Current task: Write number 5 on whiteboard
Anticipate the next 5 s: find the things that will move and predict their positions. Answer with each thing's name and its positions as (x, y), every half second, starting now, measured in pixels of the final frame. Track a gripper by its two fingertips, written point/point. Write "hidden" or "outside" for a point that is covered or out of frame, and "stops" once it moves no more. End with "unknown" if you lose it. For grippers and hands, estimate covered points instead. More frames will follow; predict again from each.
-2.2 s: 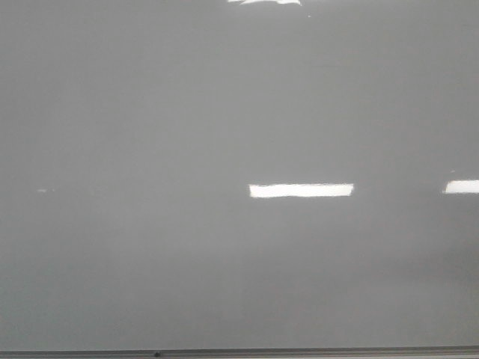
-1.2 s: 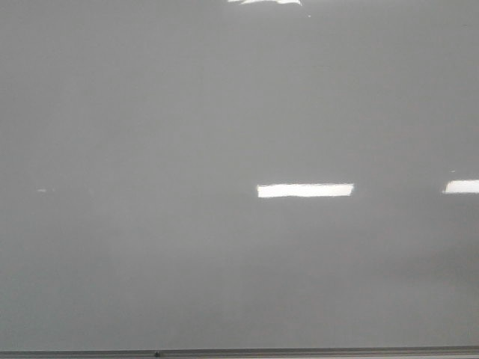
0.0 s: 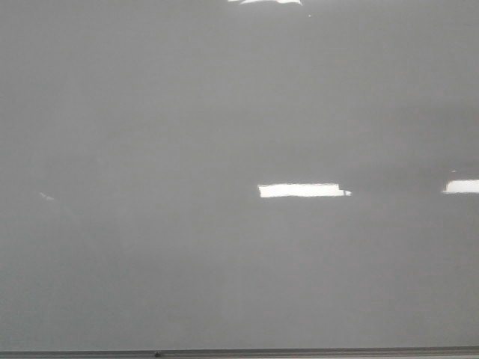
black whiteboard marker wrapped in tape: hidden hidden hidden hidden hidden hidden hidden (102, 137) (104, 138) (108, 141) (110, 142)
left gripper: outside outside outside outside outside outside outside (73, 183)/(90, 166) (76, 185)/(93, 168) (80, 187)/(98, 171) (83, 188)/(101, 172)
right gripper: outside outside outside outside outside outside outside outside outside (216, 88)/(190, 63) (177, 123)/(151, 100)

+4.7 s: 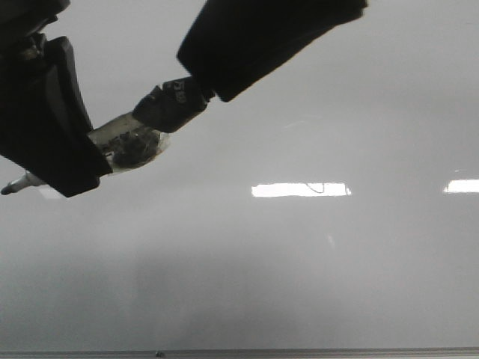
black whiteboard marker wrapped in tape: (110, 142) (110, 142) (110, 142) (277, 117) (382, 90) (387, 76) (364, 87) (341, 98) (363, 90) (399, 138) (360, 163)
left gripper: (82, 188)/(100, 172) (83, 188)/(101, 171) (82, 189)/(100, 172) (91, 193)/(103, 149) (96, 185)/(108, 143) (96, 170)/(112, 153) stops
right gripper: (216, 88)/(190, 63) (152, 146)/(126, 124) (164, 137)/(143, 116) (329, 118)/(311, 96) (433, 95)/(418, 73) (433, 83)/(422, 61) (404, 94)/(393, 75) (375, 105)/(365, 90) (398, 98)/(387, 82) (438, 160)/(425, 142) (399, 188)/(385, 171)

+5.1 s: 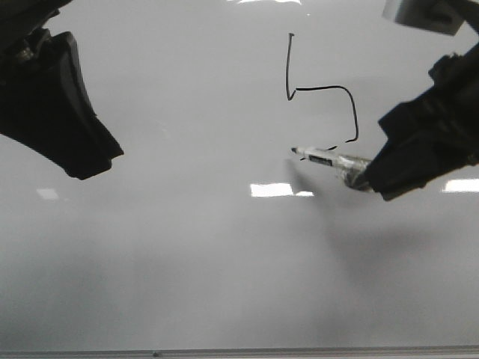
black whiteboard marker wrapped in tape: (345, 166) (319, 51) (339, 55) (398, 41) (371, 32) (274, 20) (213, 19) (181, 22) hidden hidden hidden
left gripper: (96, 171)/(112, 154) (96, 171)/(112, 154) (96, 171)/(112, 154) (102, 171)/(118, 153) (130, 149)/(147, 128) (176, 93)/(193, 70) (211, 47)/(230, 22) (175, 46)/(193, 24) outside outside outside
right gripper: (384, 191)/(370, 174) (348, 74)/(337, 59) (364, 80)/(355, 65) (435, 69)/(422, 51) (435, 63)/(415, 40) (356, 58)/(332, 34) (308, 56)/(281, 29) (332, 45)/(311, 22) outside outside outside

